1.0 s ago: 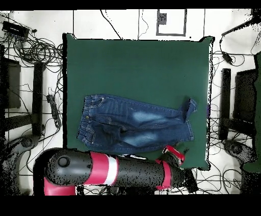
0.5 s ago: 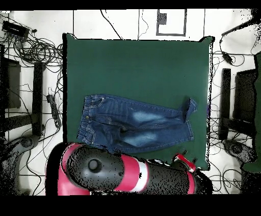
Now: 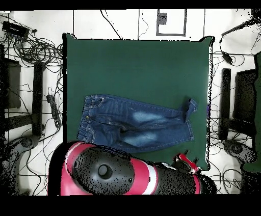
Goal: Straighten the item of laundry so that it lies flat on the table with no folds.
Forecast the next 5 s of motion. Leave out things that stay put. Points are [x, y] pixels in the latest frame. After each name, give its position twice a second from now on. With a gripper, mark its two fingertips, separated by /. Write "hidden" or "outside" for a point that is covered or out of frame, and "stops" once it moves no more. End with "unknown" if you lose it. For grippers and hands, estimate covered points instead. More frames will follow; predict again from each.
gripper: [189, 151]/[196, 157] [182, 148]/[188, 153] [174, 146]/[180, 151] [172, 146]/[177, 151] [172, 146]/[177, 151] [171, 146]/[176, 151] [169, 147]/[175, 152] [166, 146]/[171, 151] stops

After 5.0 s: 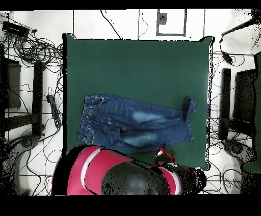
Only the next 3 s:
gripper: [166, 146]/[172, 151] [168, 143]/[174, 147] [169, 140]/[175, 144] [169, 133]/[175, 137] [173, 130]/[179, 134] [175, 129]/[182, 133] [179, 130]/[186, 133]

